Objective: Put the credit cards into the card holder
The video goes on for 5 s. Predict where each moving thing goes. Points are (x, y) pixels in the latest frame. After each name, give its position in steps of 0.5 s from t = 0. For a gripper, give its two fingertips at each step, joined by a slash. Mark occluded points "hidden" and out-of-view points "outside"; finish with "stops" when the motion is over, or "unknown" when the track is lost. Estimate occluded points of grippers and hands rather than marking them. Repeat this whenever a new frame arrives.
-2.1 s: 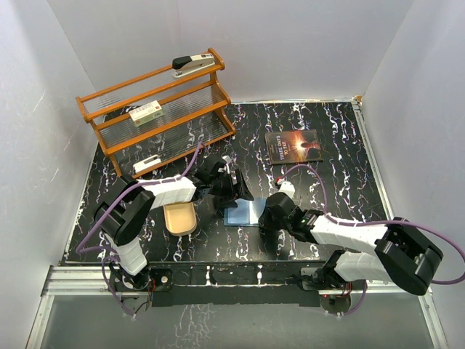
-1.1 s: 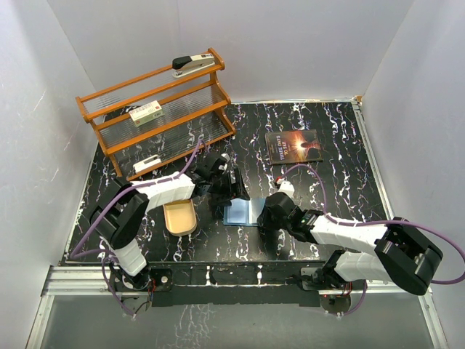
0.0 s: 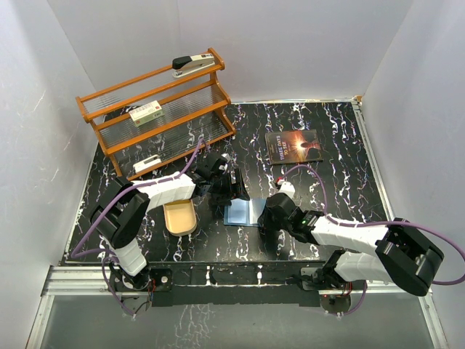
robot's left gripper: (231, 204)/(249, 199) (235, 204)/(252, 199) (243, 207)/(258, 200) (245, 208)/(260, 200) (245, 208)/(260, 200) (245, 208)/(260, 201) (245, 208)/(260, 200) (245, 208)/(260, 201) (244, 208)/(259, 200) (239, 207)/(256, 200) (244, 205)/(260, 198)
robot's right gripper: (259, 219)/(262, 220) (259, 219)/(262, 220) (259, 218)/(266, 219) (255, 208)/(262, 209) (254, 211)/(259, 211) (260, 217)/(263, 217) (259, 214)/(263, 215) (255, 216)/(262, 216) stops

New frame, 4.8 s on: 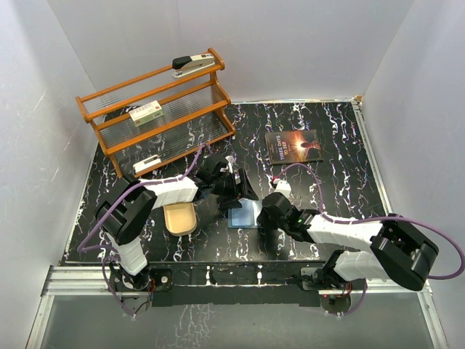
robot's left gripper: (242, 206)/(258, 199) (244, 207)/(260, 199) (245, 207)/(260, 199) (243, 206)/(259, 198) (238, 205)/(255, 198) (243, 203)/(260, 196) (252, 205)/(267, 196) (259, 206)/(275, 198) (255, 201)/(272, 195) (208, 176)/(228, 171) (179, 176)/(197, 183)
robot's right gripper: (257, 218)/(259, 218) (253, 213)/(260, 213) (251, 217)/(257, 218) (252, 217)/(254, 217) (253, 218)/(254, 218) (252, 217)/(255, 218) (253, 210)/(262, 211) (252, 210)/(261, 210) (250, 217)/(263, 217) (249, 213)/(262, 213) (250, 212)/(262, 212)

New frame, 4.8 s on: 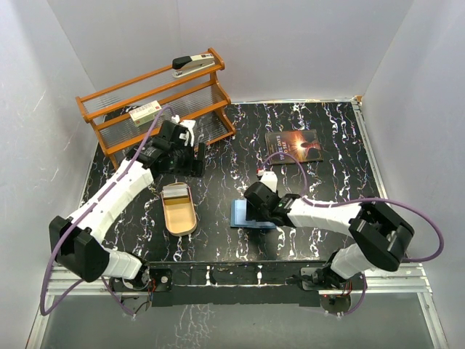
robot's left gripper: (183, 171)/(204, 173) (175, 189)/(189, 202) (173, 184)/(184, 199) (172, 183)/(182, 199) (173, 183)/(181, 197) (172, 183)/(178, 194) (173, 182)/(181, 194) (176, 185)/(182, 198) (175, 184)/(179, 193) (172, 184)/(175, 190) (171, 180)/(178, 193)

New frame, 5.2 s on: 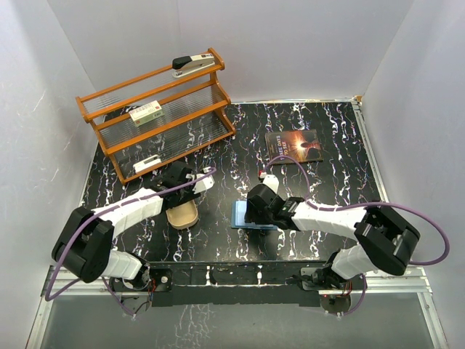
tan oval tray: (179, 203) (179, 199) (179, 199) (179, 198) (179, 198) (181, 198) (190, 200) (204, 208) stops
stack of credit cards: hidden hidden (174, 183) (175, 183) (175, 182) (176, 181) (187, 185) (206, 199) (204, 206) stops
robot's left gripper: (172, 181)/(177, 194) (173, 182)/(174, 186) (167, 166)/(180, 175) (154, 192)/(166, 188) (158, 207)/(166, 204) (166, 208)/(171, 205) (176, 208)/(178, 207) (187, 211)/(192, 212) (180, 204)/(192, 201) (180, 213)/(188, 207) (182, 222)/(187, 218)
robot's right gripper: (246, 217)/(259, 217) (247, 217)/(260, 218) (247, 218)/(260, 218) (247, 218)/(260, 219) (246, 217)/(259, 217) (244, 214)/(258, 214) (242, 213)/(256, 211) (234, 208)/(248, 204) (207, 199)/(221, 188) (195, 214)/(207, 194) (197, 215)/(207, 193)

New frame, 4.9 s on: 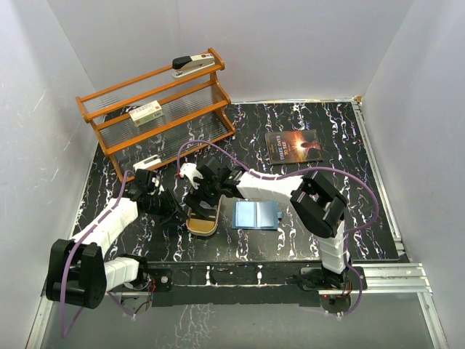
tan oval tray: (203, 209) (203, 209) (203, 209) (203, 209) (204, 208) (204, 208) (203, 205) (202, 202) (200, 199) stops
robot's left gripper: (181, 223)/(188, 217) (184, 221)/(188, 218) (184, 220)/(188, 217) (185, 219)/(188, 217) (187, 218)/(189, 216) (186, 218)/(188, 216) (184, 217)/(186, 215) (183, 213)/(185, 212) (182, 208)/(184, 207) (181, 204)/(183, 203) (182, 203)/(184, 203)
robot's right gripper: (197, 215)/(207, 194) (197, 214)/(207, 193) (197, 211)/(207, 190) (197, 213)/(206, 193) (196, 229)/(203, 209) (199, 220)/(203, 212) (200, 213)/(200, 211) (199, 212)/(200, 210) (200, 205)/(202, 204) (201, 202)/(202, 201) (203, 199)/(205, 197)

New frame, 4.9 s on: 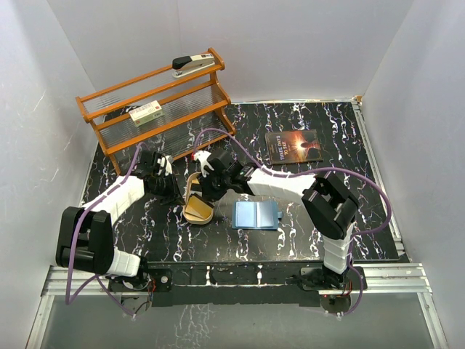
robot's left gripper: (182, 203)/(184, 203) (182, 203)/(184, 203) (182, 203)/(184, 203) (182, 203)/(184, 202) (183, 202)/(185, 202) (183, 202)/(184, 202) (176, 203)/(183, 200) (179, 217)/(184, 213) (183, 218)/(185, 216) (177, 213)/(179, 211) (175, 212)/(178, 211)
robot's right gripper: (203, 199)/(205, 198) (203, 199)/(204, 198) (204, 197)/(206, 196) (202, 200)/(208, 195) (196, 206)/(203, 198) (201, 196)/(203, 194) (194, 203)/(206, 191) (188, 202)/(202, 183) (189, 201)/(202, 181) (191, 204)/(202, 186) (191, 207)/(197, 197)

